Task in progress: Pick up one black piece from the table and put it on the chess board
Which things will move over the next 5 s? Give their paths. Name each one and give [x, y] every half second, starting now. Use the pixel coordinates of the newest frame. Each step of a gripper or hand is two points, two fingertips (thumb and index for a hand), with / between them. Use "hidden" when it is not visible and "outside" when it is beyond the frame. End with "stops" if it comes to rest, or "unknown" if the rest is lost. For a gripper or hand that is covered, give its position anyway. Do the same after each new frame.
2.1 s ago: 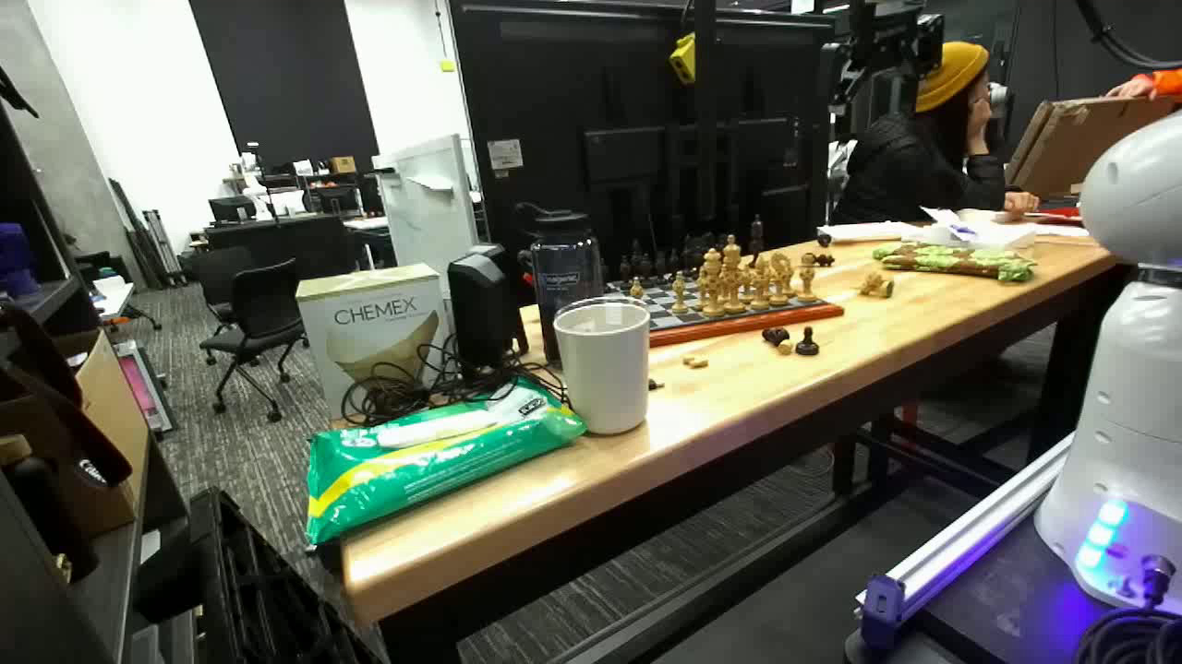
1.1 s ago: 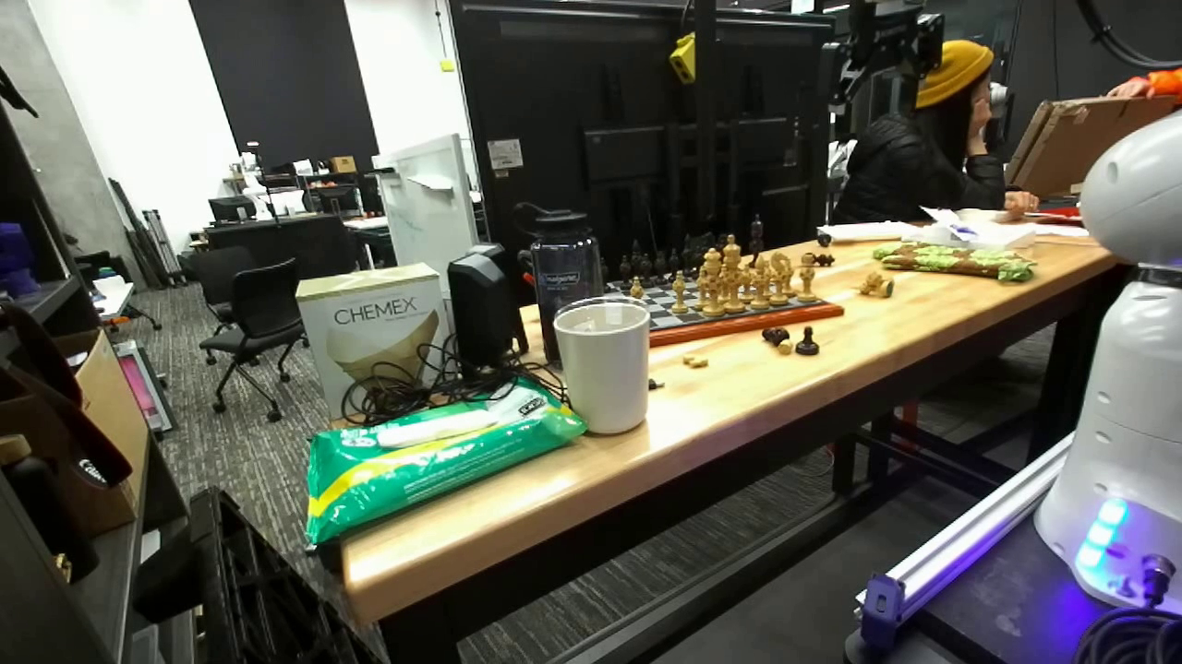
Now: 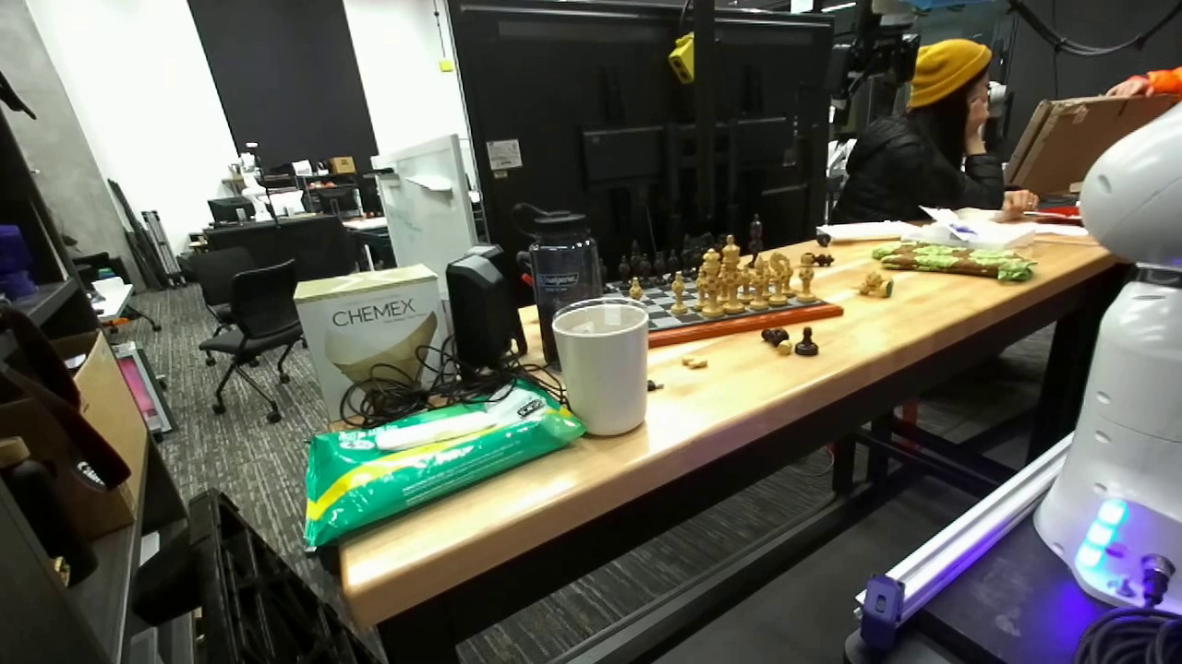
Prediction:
gripper: [880, 121]/[840, 131] [874, 124]/[835, 133] [847, 137]/[815, 142] [826, 143]/[796, 148] [826, 146]/[796, 151] [804, 186]/[778, 188] [792, 194]/[768, 197] [785, 193]/[761, 196] [782, 202]/[759, 205] [775, 218]/[754, 221] [769, 224]/[751, 228]

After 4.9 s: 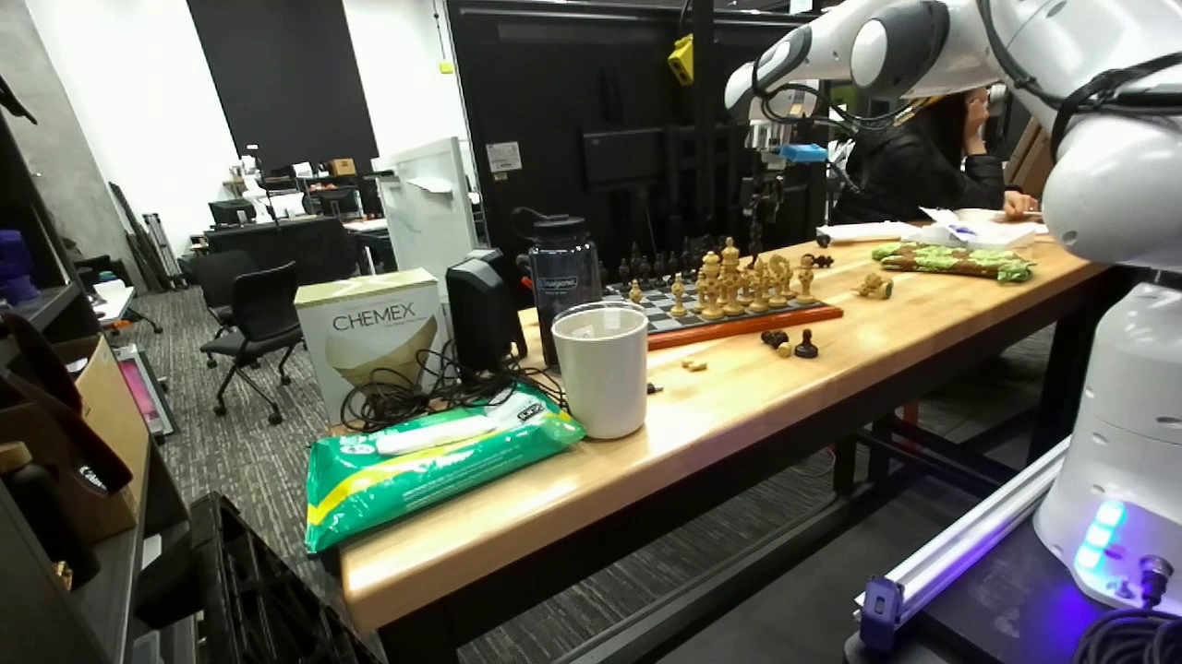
tall black chess piece: [755, 236] [755, 236] [754, 230] [736, 212] [714, 194] [698, 181] [686, 182] [676, 185] [678, 197] [680, 207] [678, 209]
gripper: [770, 222]/[751, 226] [764, 232]/[754, 234] [758, 224]/[753, 226] [743, 199]/[738, 202] [720, 177]/[717, 180] [709, 163]/[707, 166] [696, 165]/[696, 167] [678, 175]/[680, 176] [681, 189]/[683, 189] [683, 199]/[685, 198] [682, 202]/[685, 200]

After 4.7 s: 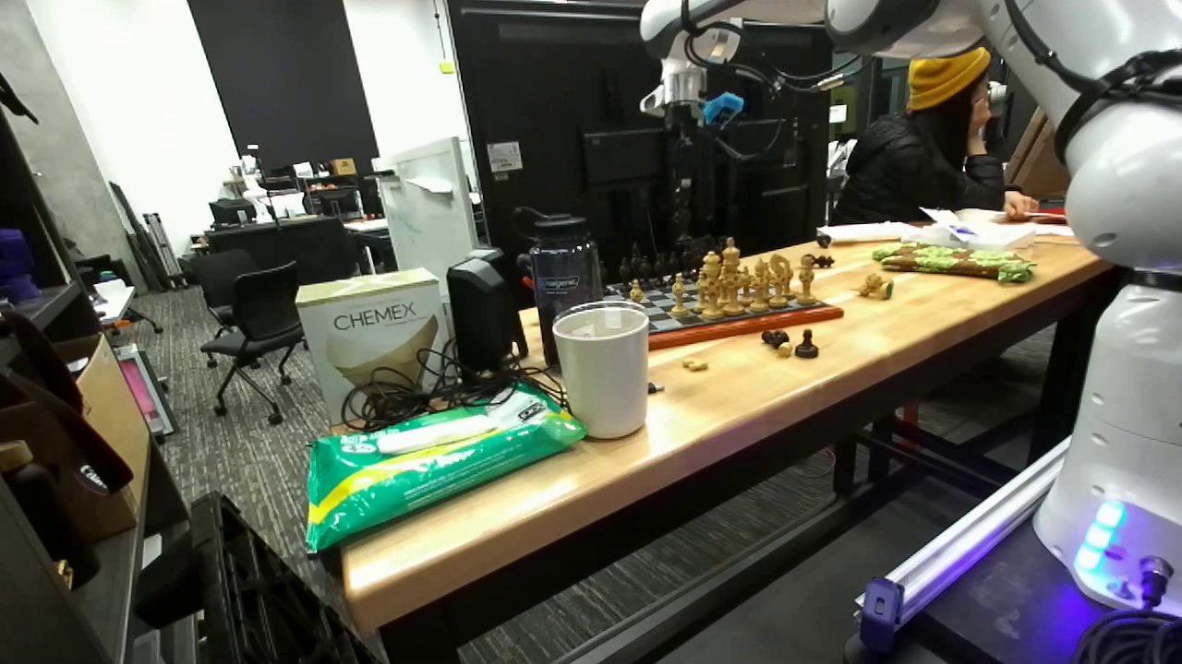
tall black chess piece: [680, 210] [676, 209] [674, 214] [672, 220] [671, 226] [672, 231] [674, 238] stops
hand on the right: [1025, 201]/[1036, 205] [1025, 201]/[1036, 205] [1025, 201]/[1036, 205] [1025, 201]/[1036, 205] [1025, 201]/[1036, 205] [1026, 199]/[1037, 203] [1042, 173]/[1055, 173] [1039, 175]/[1051, 177] [1036, 177]/[1047, 181] [1022, 197]/[1033, 201] [1023, 201]/[1034, 205]
gripper: [684, 201]/[686, 200] [679, 201]/[682, 199] [674, 201]/[677, 201] [670, 209]/[673, 209] [670, 214]/[673, 215] [671, 219]/[674, 220] [672, 225]/[675, 225] [674, 228]/[677, 229] stops

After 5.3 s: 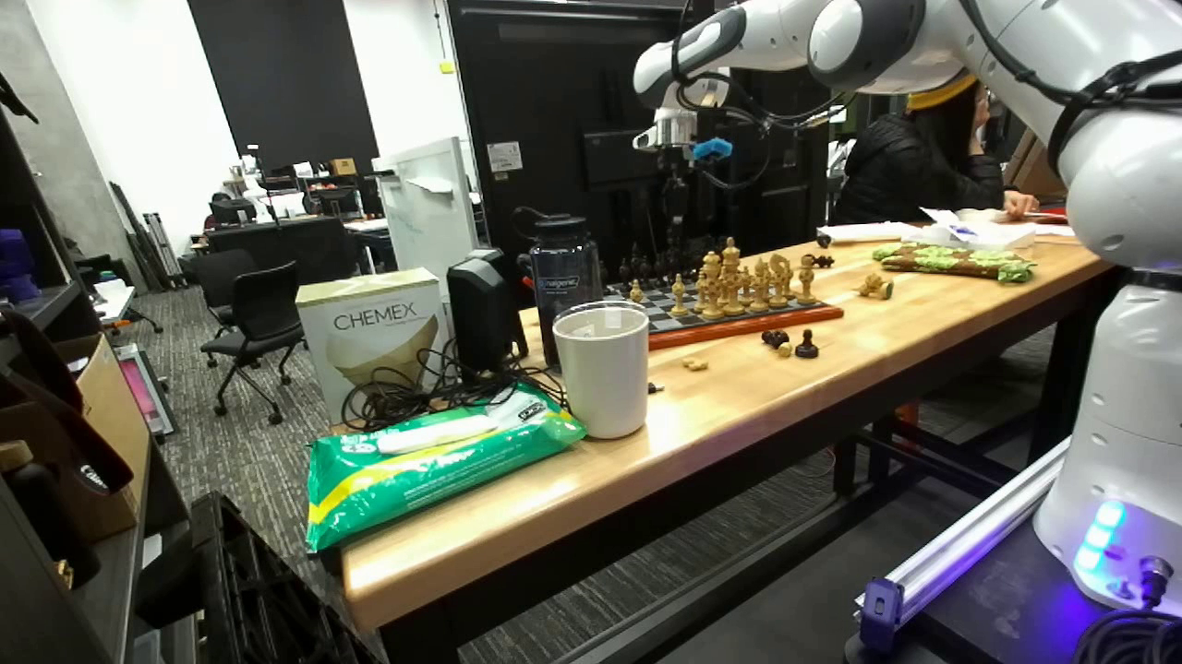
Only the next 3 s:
gripper: [674, 234]/[678, 235] [674, 234]/[679, 234] [673, 227]/[677, 228] [677, 211]/[682, 212] [693, 183]/[683, 182] [704, 185]/[680, 186] [720, 204]/[688, 205]

